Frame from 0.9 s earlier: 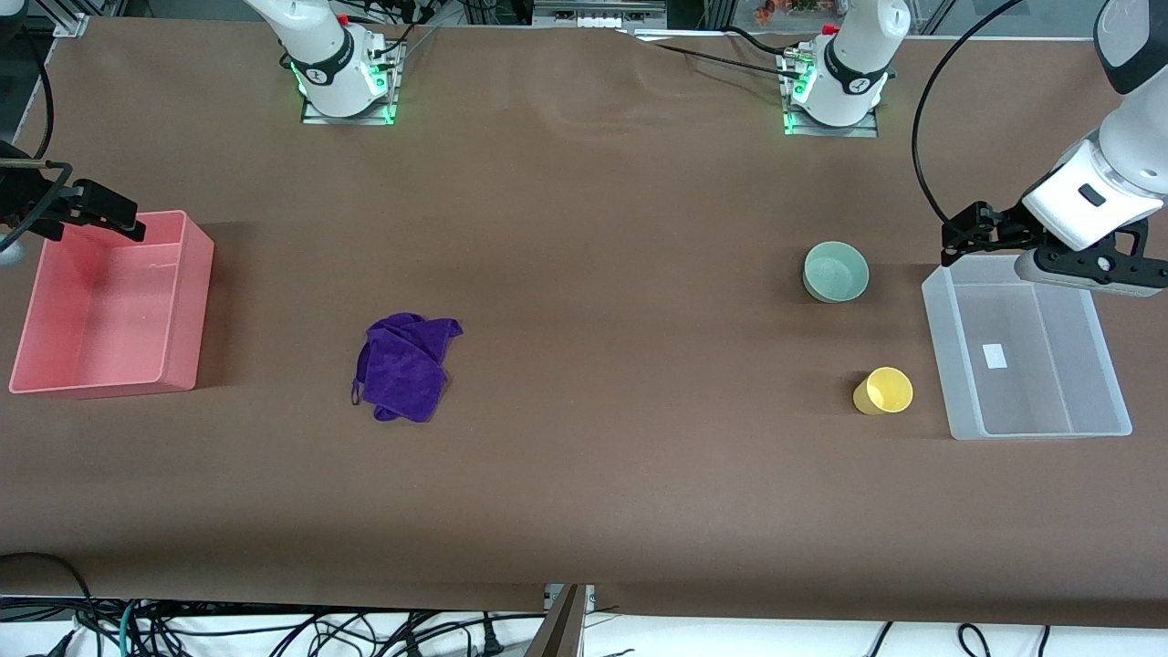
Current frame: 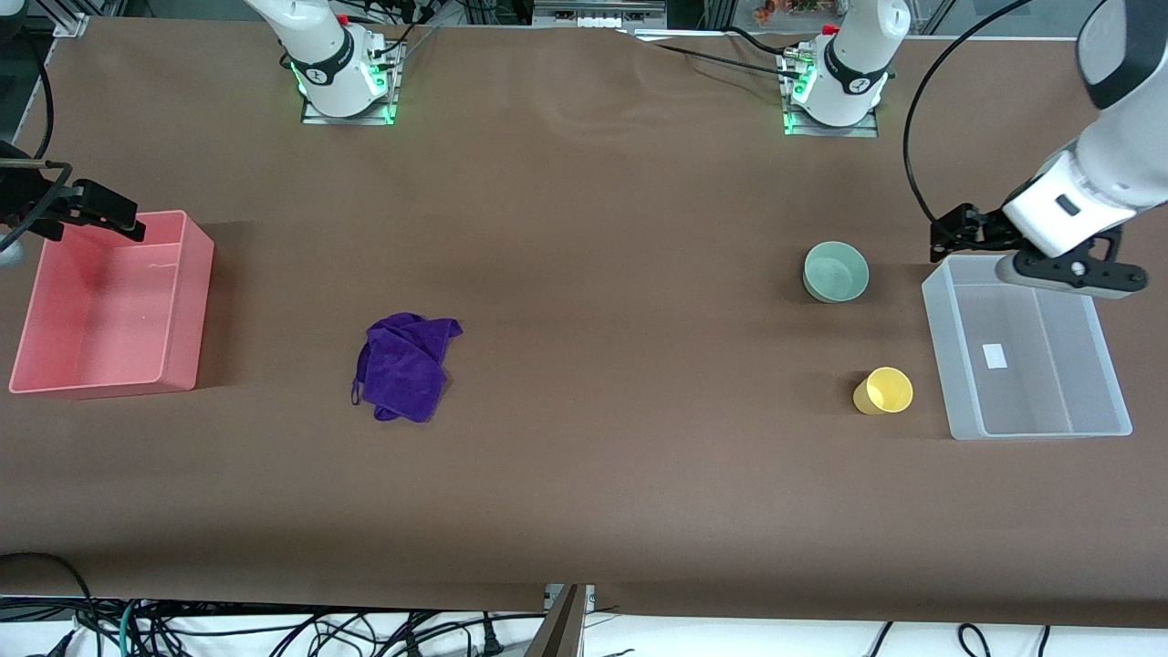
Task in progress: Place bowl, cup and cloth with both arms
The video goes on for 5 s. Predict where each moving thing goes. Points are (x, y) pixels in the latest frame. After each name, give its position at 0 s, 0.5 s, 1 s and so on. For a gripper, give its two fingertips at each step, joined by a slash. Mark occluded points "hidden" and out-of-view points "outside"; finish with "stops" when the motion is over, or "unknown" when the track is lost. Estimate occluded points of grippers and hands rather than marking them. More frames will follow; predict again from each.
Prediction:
green bowl: (836, 272) (836, 272) (836, 272) (836, 272) (845, 272) (887, 272) (988, 287) (992, 317) (989, 327) (989, 328) hidden
purple cloth: (405, 365) (405, 365) (405, 365) (405, 365) (406, 365) (408, 365) (325, 368) (112, 292) (85, 264) (131, 287) (139, 292)
robot's left gripper: (934, 256)/(1003, 266) (882, 261)/(938, 270) (846, 266)/(892, 285) (830, 273)/(865, 300) (840, 288)/(851, 298) (902, 296)/(903, 297) (1028, 308)/(1030, 309) (1023, 340)/(1025, 341) (1029, 342)/(1060, 364) (947, 354)/(1002, 380) (883, 383)/(919, 395)
robot's right gripper: (64, 234)/(138, 234) (64, 235)/(139, 236) (186, 314)/(248, 308) (323, 379)/(375, 372) (371, 368)/(417, 359) (389, 370)/(417, 365) (322, 366)/(328, 365) (69, 279)/(76, 276) (58, 259)/(64, 256) (52, 266)/(81, 254) (40, 280)/(102, 263)

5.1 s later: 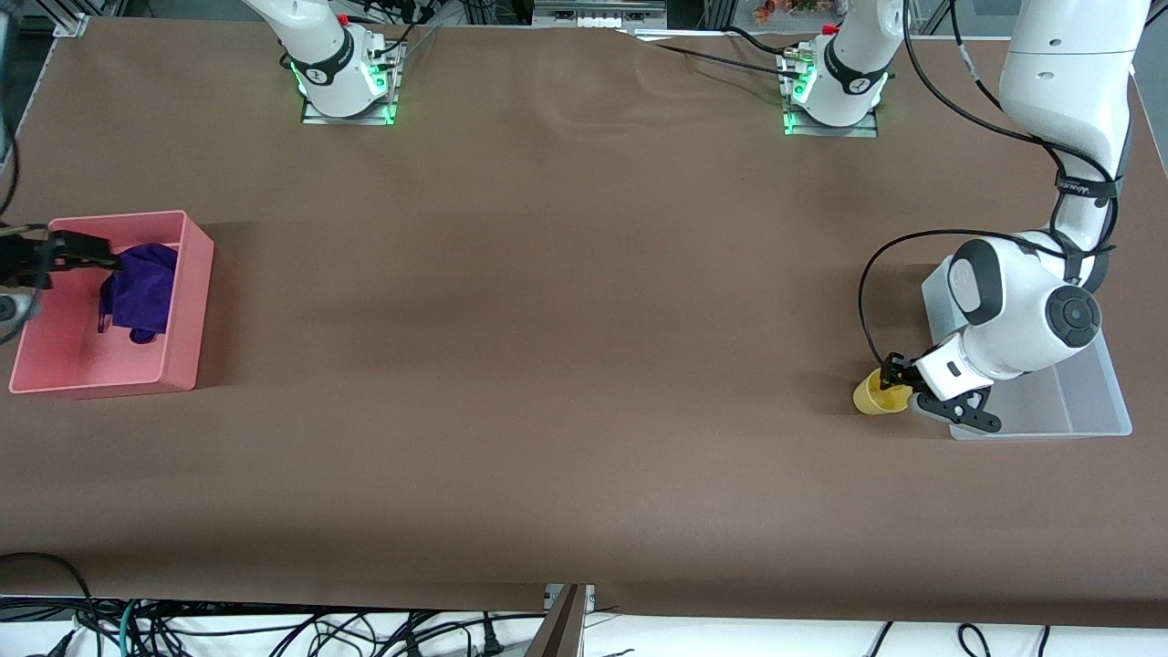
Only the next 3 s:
yellow cup: (883, 391) (894, 391) (966, 343) (985, 335) (998, 328) stops
robot's left gripper: (882, 384)/(911, 394) (915, 397)/(916, 397) (998, 350)/(1000, 351) (1057, 325)/(1058, 326) (1026, 326)/(1040, 334) (1015, 308)/(1072, 327) (947, 251)/(1013, 258)
robot's right gripper: (58, 281)/(123, 265) (14, 271)/(96, 253) (50, 245)/(128, 236) (58, 240)/(135, 230) stops

